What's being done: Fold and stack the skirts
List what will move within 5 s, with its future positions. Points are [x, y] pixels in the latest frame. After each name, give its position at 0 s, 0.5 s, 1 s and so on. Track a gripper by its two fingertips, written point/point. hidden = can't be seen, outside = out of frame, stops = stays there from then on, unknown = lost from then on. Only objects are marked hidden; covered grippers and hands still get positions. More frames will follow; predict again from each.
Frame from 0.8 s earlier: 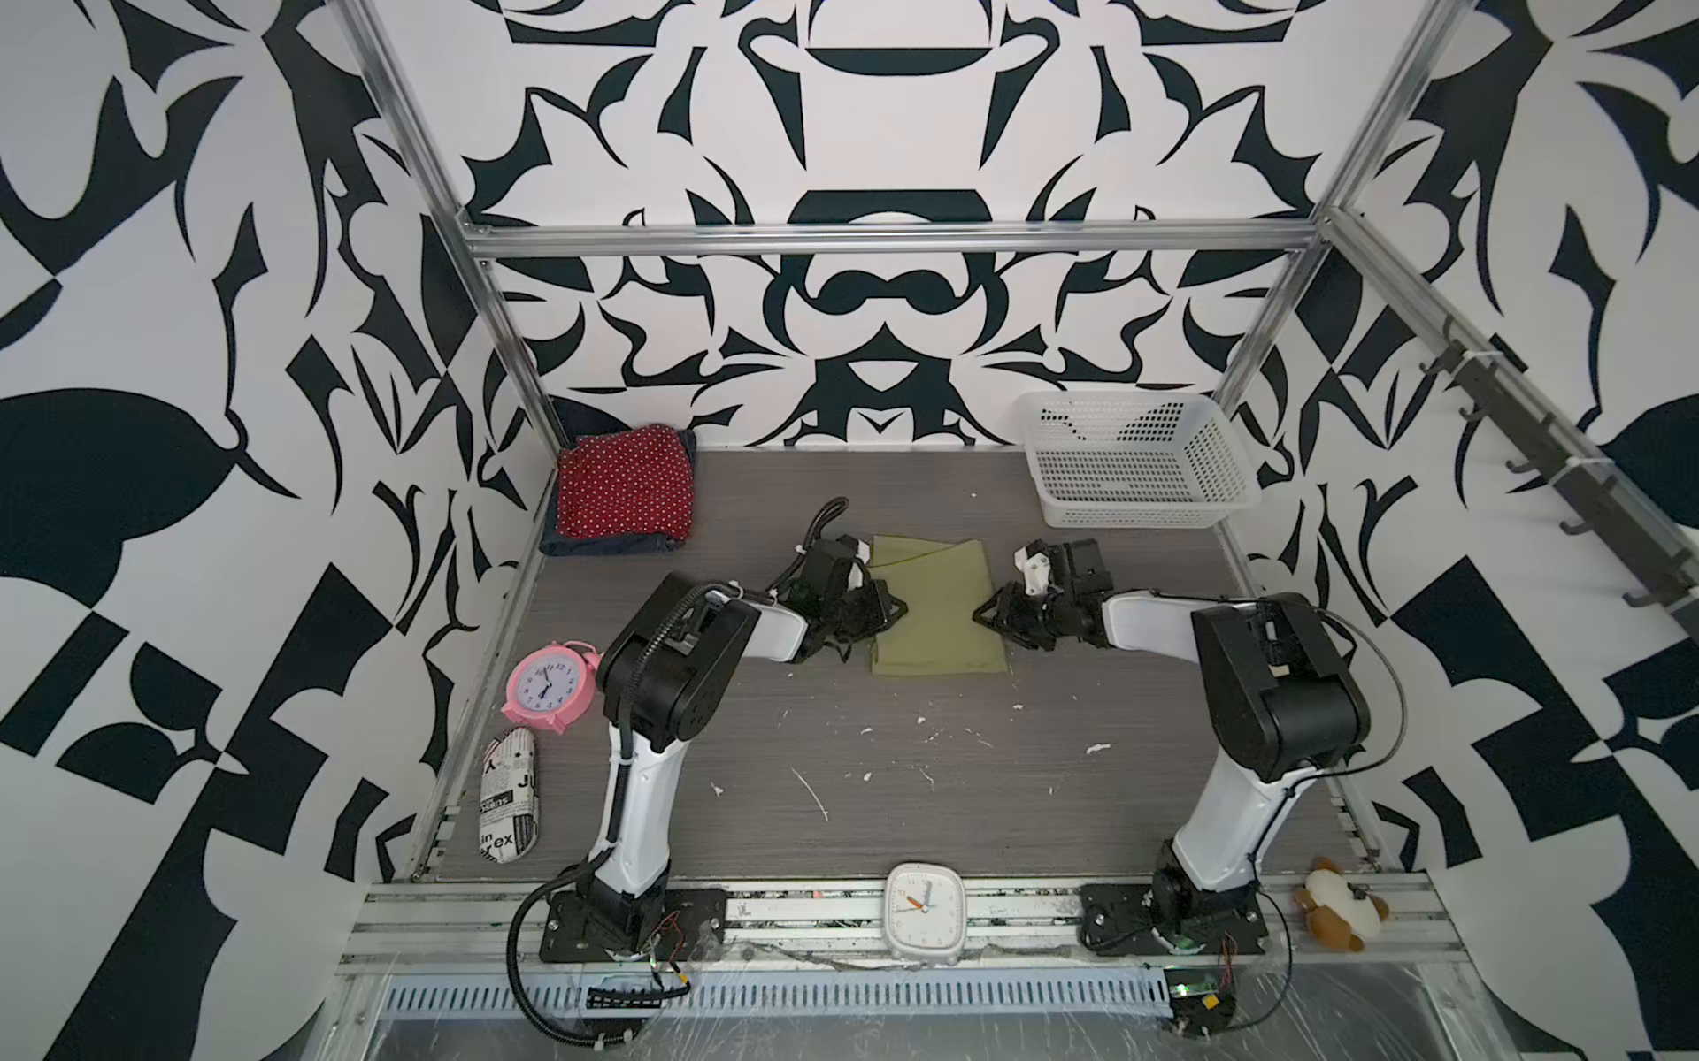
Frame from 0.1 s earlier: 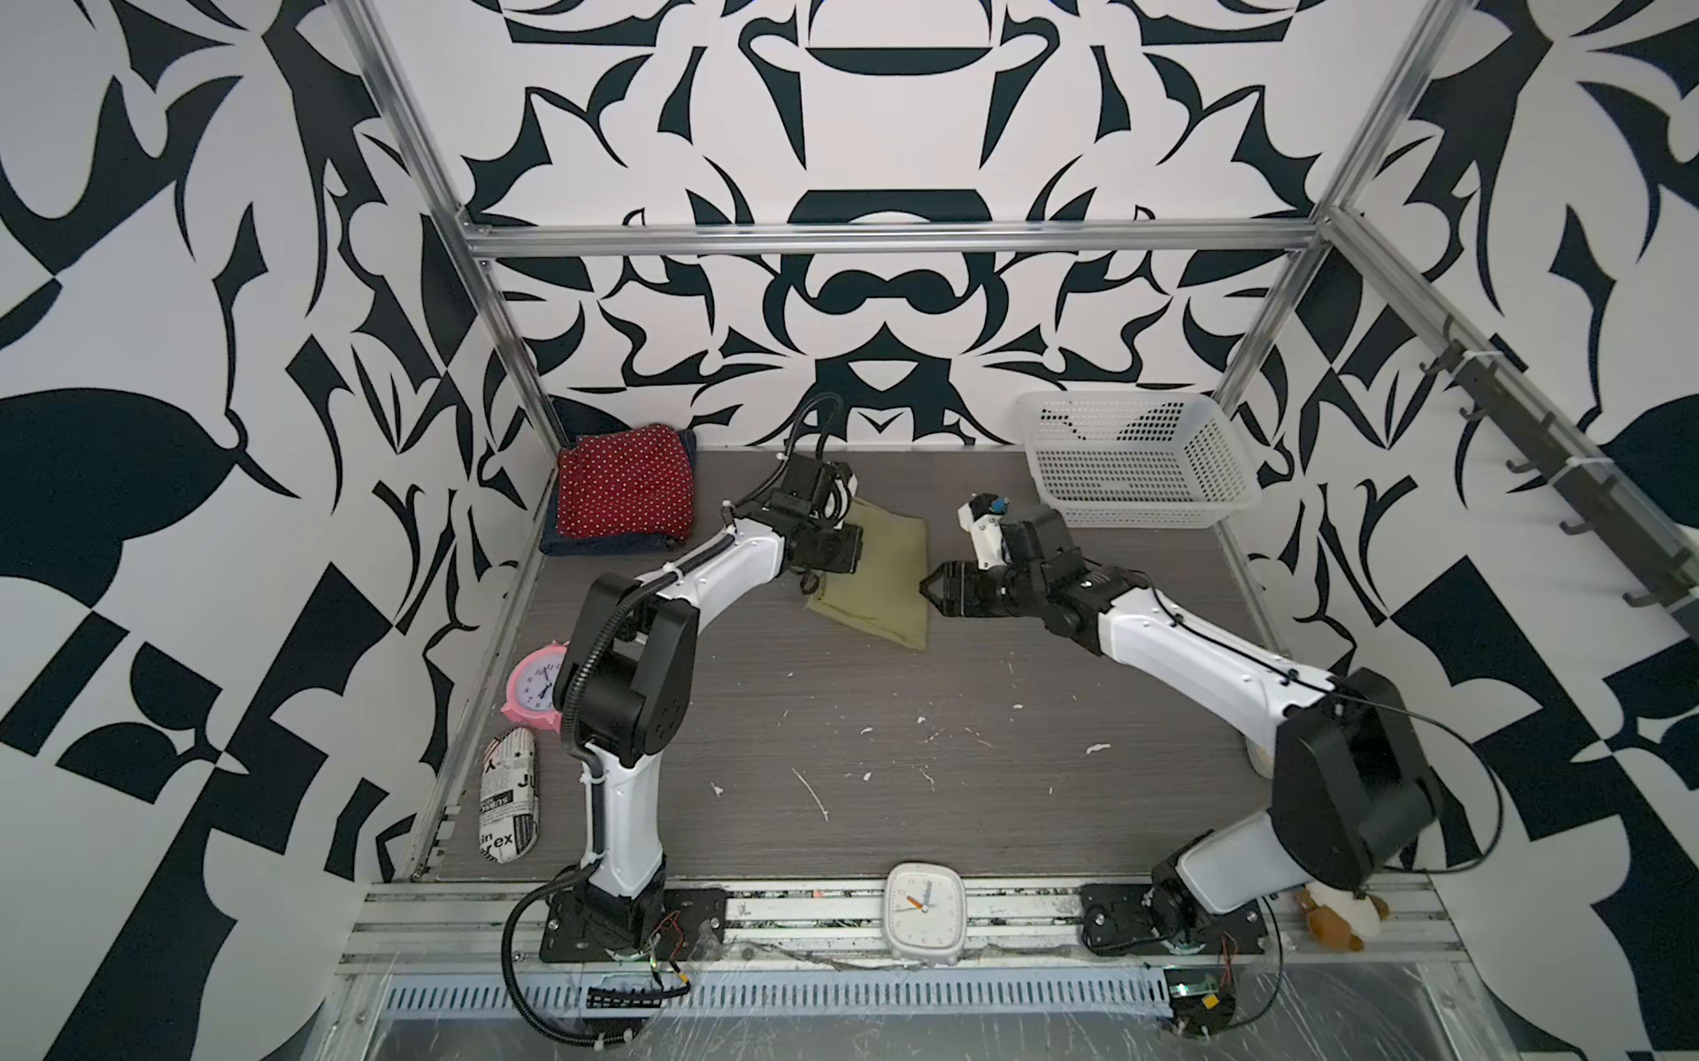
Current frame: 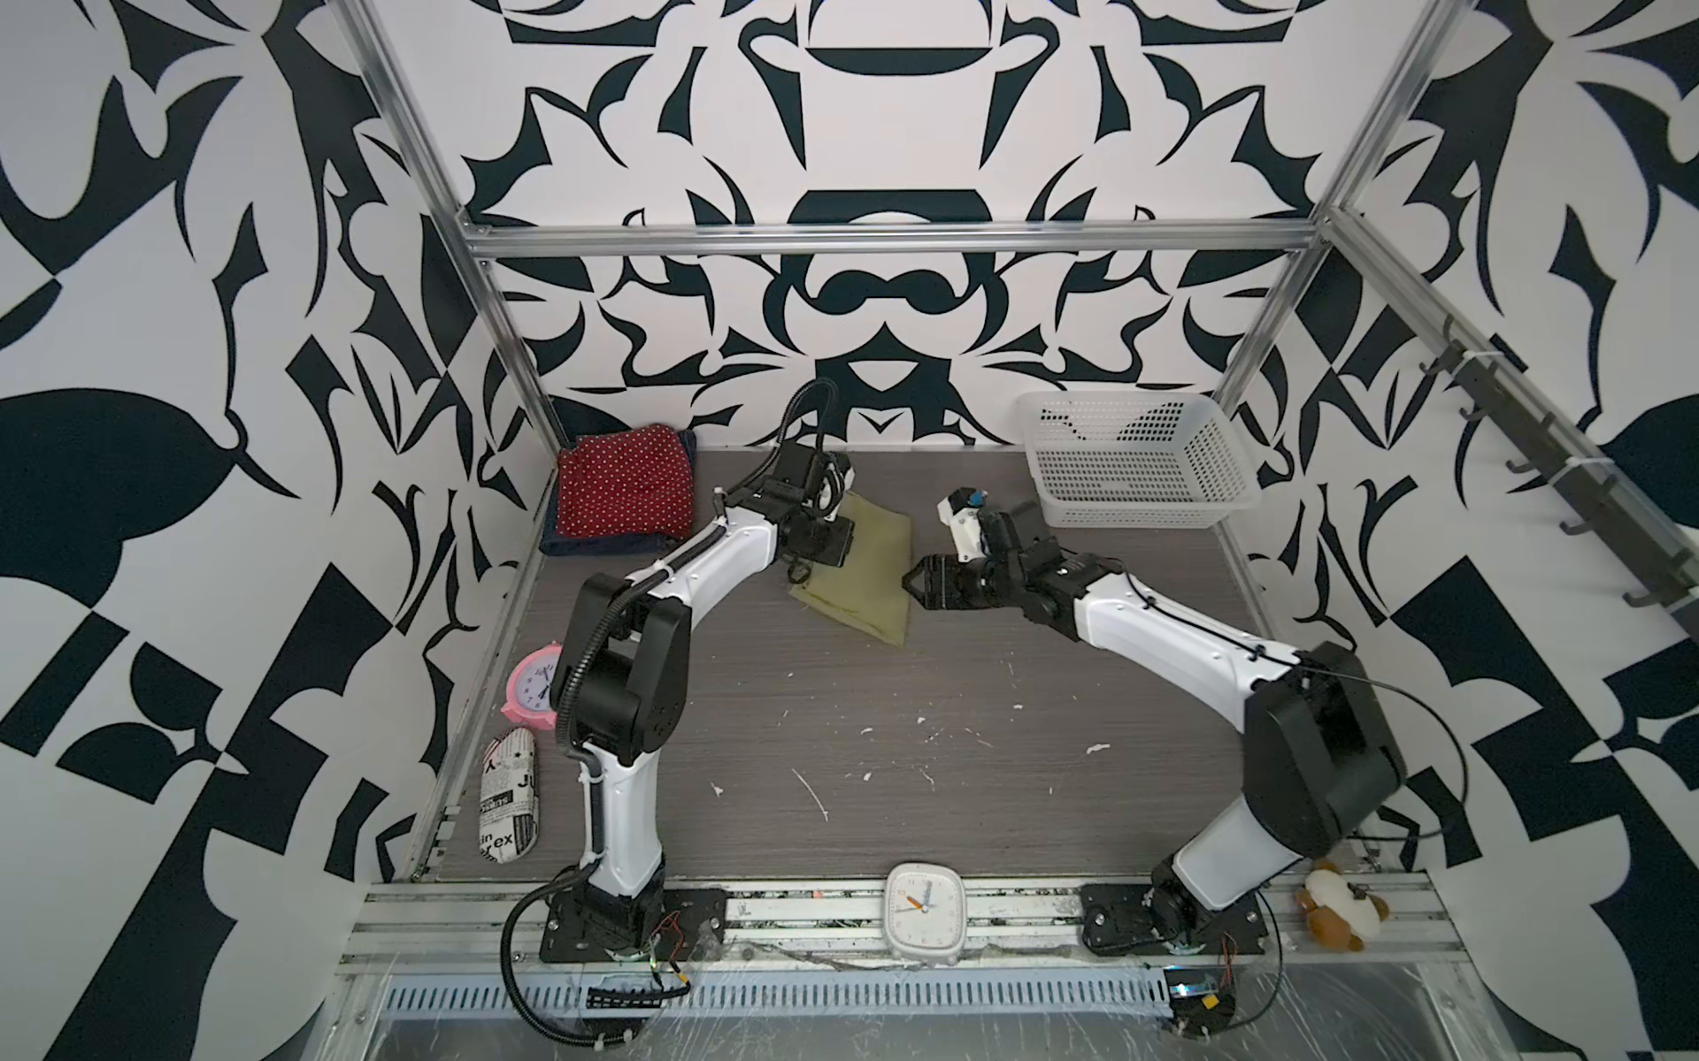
olive green folded skirt: [855, 568] [817, 548] [776, 518] [720, 460] [654, 434] [618, 465] [615, 467] [611, 468] stops
left gripper: [852, 530]/[849, 541] [816, 507]/[811, 518] [781, 479]/[776, 489] [727, 432]/[723, 442] [644, 419]/[641, 429] [599, 432]/[597, 449] [609, 396]/[608, 424] [641, 427]/[637, 446] [674, 459]/[665, 469] [692, 479]/[682, 484] [691, 483]/[681, 488]

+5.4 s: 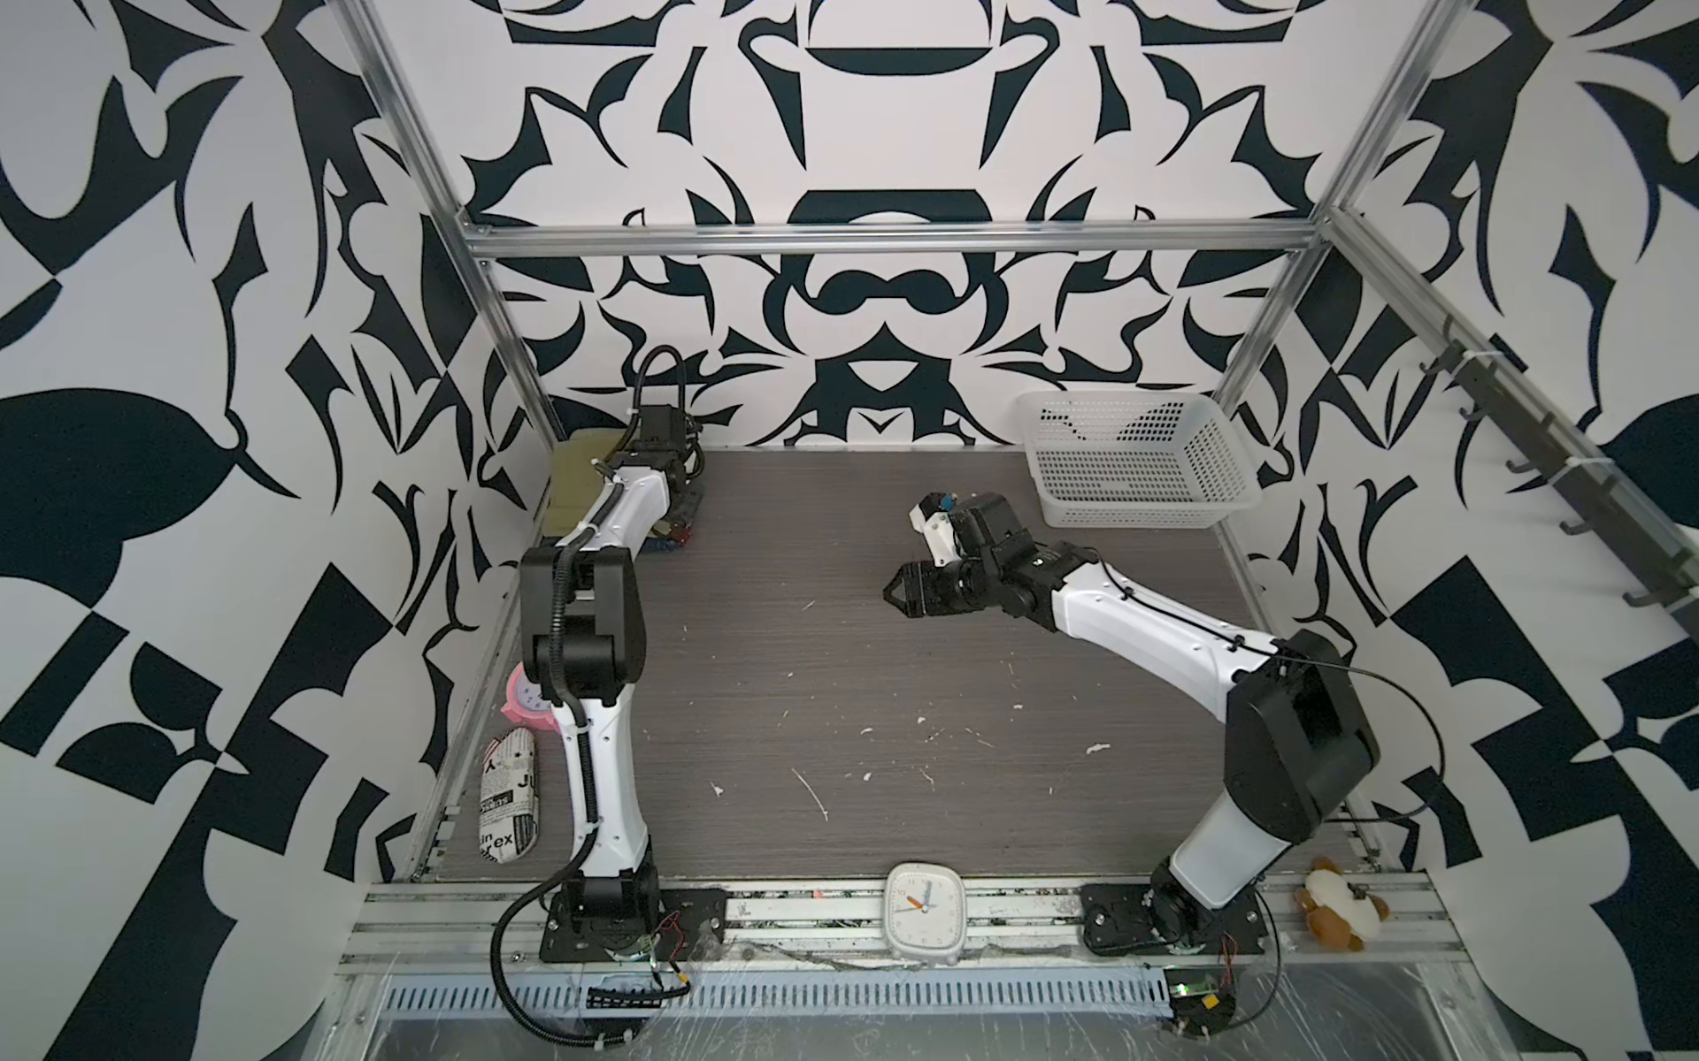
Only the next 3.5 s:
left gripper: [690, 485]/[680, 491] [628, 428]/[629, 453] [641, 442]/[645, 473] [673, 474]/[678, 508] [696, 553]/[702, 592] [701, 610]/[709, 653] [684, 603]/[696, 647] [674, 589]/[688, 631]
right gripper: [884, 586]/[889, 602] [882, 584]/[887, 600] [912, 591]/[920, 619] [951, 600]/[961, 642] [1040, 607]/[1040, 649] [1094, 614]/[1086, 655] [1082, 613]/[1073, 655] [1080, 602]/[1070, 642]

